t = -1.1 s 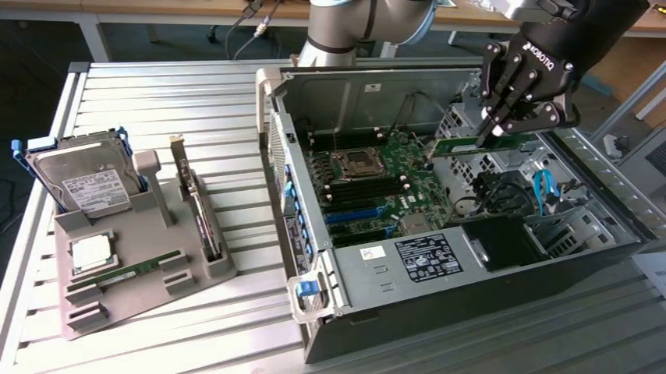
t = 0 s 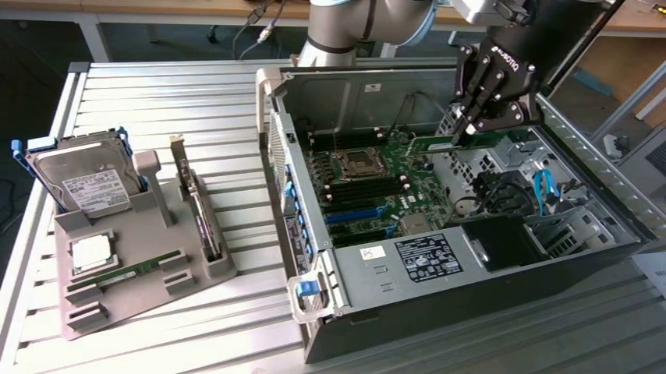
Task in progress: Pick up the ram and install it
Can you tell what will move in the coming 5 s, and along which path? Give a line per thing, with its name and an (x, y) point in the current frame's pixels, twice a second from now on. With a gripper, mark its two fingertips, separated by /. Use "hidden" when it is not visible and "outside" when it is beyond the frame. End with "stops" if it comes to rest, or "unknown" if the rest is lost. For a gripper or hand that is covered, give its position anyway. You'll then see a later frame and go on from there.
green RAM stick: (460, 142) (453, 145) (446, 149) (440, 152) (433, 155) (426, 160) (418, 169) (414, 174) (411, 179) (408, 183) (405, 188)
gripper: (464, 136)/(466, 138) (456, 139)/(457, 141) (449, 141)/(451, 143) (444, 144)/(445, 147) (439, 148)/(440, 151) (433, 154)/(434, 156) (425, 162)/(426, 164) (421, 168)/(422, 170) (418, 174)/(419, 176) (415, 178)/(416, 180) (412, 184)/(413, 186)

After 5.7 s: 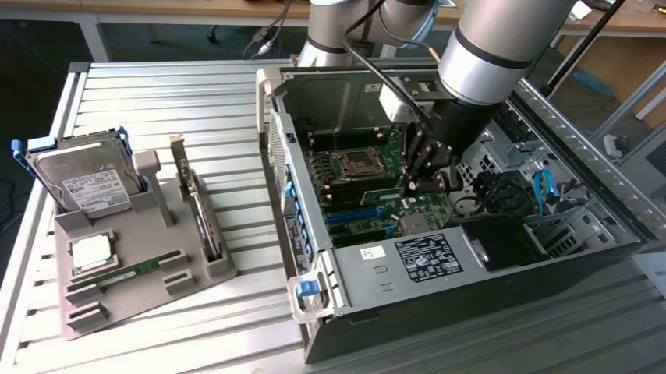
green RAM stick: (402, 193) (401, 196) (401, 197) (401, 197) (398, 194) (396, 191) (390, 189) (383, 188) (376, 187) (369, 186) (368, 187)
gripper: (410, 188)/(411, 190) (408, 191)/(409, 193) (407, 193)/(408, 195) (407, 193)/(408, 195) (406, 191)/(407, 193) (403, 186)/(404, 188) (398, 178)/(399, 180) (390, 173)/(391, 175) (380, 176)/(380, 177) (376, 179)/(376, 180) (374, 181)/(374, 183)

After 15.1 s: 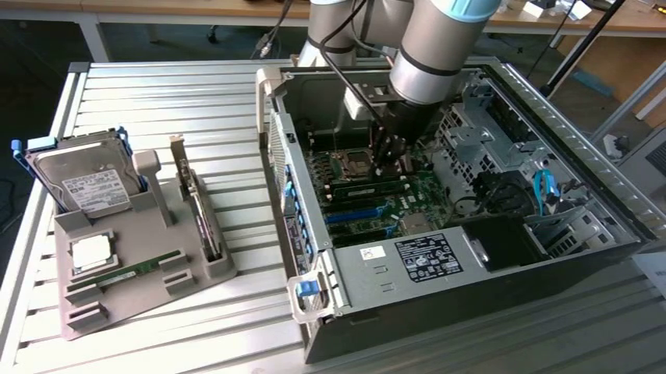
gripper: (377, 175)/(378, 176) (381, 174)/(382, 175) (387, 174)/(387, 175) (393, 173)/(394, 174) (401, 173)/(401, 174) (407, 173)/(407, 174) (409, 173)/(409, 174) (409, 173)/(409, 174) (408, 176)/(408, 177) stops

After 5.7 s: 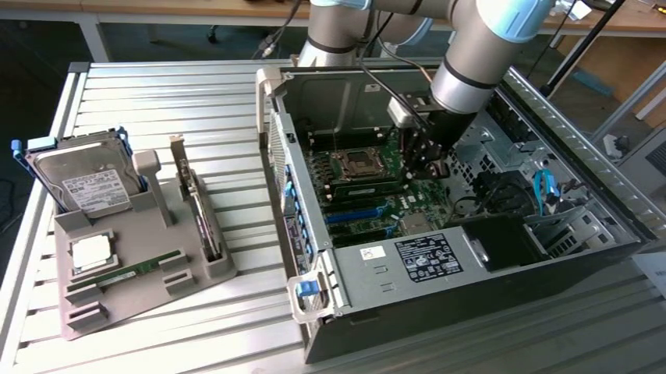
gripper: (406, 178)/(407, 179) (409, 173)/(410, 174) (405, 173)/(405, 174) (395, 175)/(395, 176) (387, 176)/(388, 177) (380, 178)/(380, 179) (372, 179)/(372, 180) (366, 181)/(366, 182) stops

